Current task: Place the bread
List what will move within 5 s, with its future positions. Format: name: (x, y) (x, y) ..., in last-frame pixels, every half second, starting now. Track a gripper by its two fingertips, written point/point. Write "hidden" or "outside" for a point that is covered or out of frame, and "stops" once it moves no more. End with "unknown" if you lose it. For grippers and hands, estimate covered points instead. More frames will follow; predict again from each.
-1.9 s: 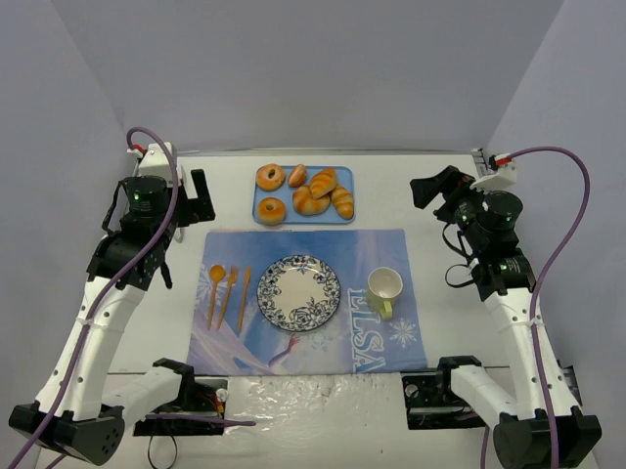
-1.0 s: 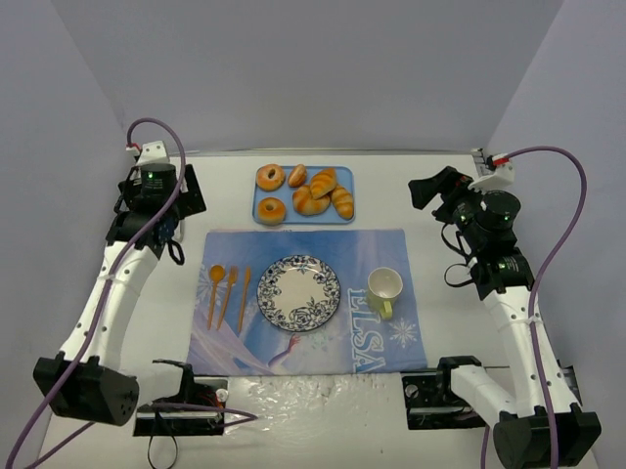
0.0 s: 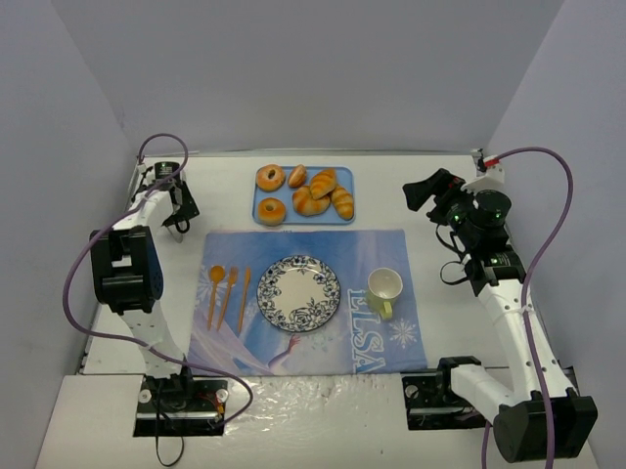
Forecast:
left gripper: (153, 186)/(183, 181) (154, 188)/(184, 183) (152, 185)/(181, 180) (152, 182)/(179, 176) (152, 180)/(176, 175) (153, 180)/(177, 175) (156, 180)/(176, 175) (158, 181)/(175, 176) (163, 175)/(180, 171) (160, 161)/(178, 158) (180, 157)/(198, 156)

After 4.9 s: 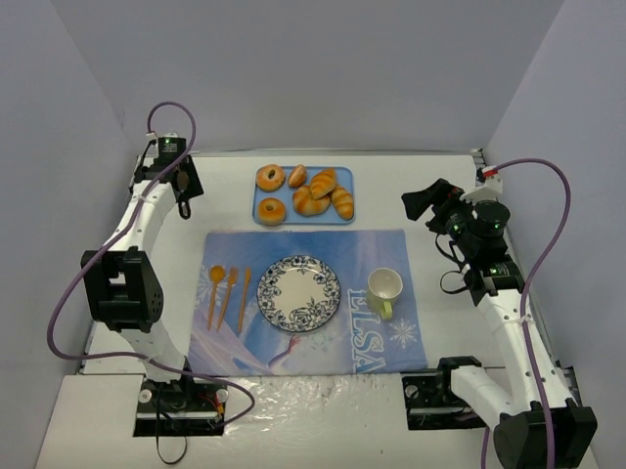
metal tongs: hidden (236, 187) (245, 201) (253, 213) (258, 219) (262, 222) (261, 219) (261, 216) (271, 250) (277, 279) (279, 302)
plain golden bagel: (271, 211) (271, 211) (271, 211) (271, 211) (271, 211) (272, 210) (272, 206) (274, 202) (292, 234) (301, 261) (305, 284)
left gripper: (171, 157)/(190, 155) (217, 155)/(232, 159) (231, 169)/(246, 174) (240, 180)/(255, 186) (249, 187)/(265, 193) (255, 192)/(270, 197) (255, 190)/(270, 195) (255, 188)/(269, 193) (260, 222)/(274, 229) (268, 250)/(281, 257) (276, 271)/(287, 279)

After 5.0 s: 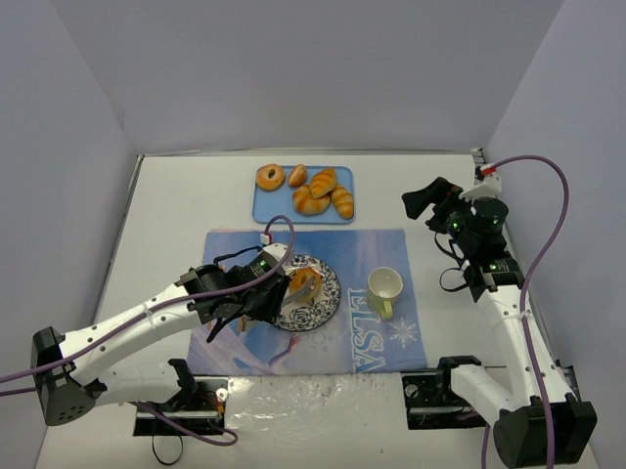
metal tongs: (279, 302) (275, 304) (276, 293) (246, 238) (195, 188) (175, 187) (178, 205) stops
left gripper: (276, 271)/(288, 279) (272, 270)/(286, 280) (264, 258)/(283, 268) (225, 204)/(247, 210) (179, 164)/(201, 163) (164, 168)/(185, 163) (164, 178)/(190, 173) (158, 174)/(187, 168) (162, 115)/(199, 111) (179, 152)/(219, 151) (189, 176)/(229, 176)

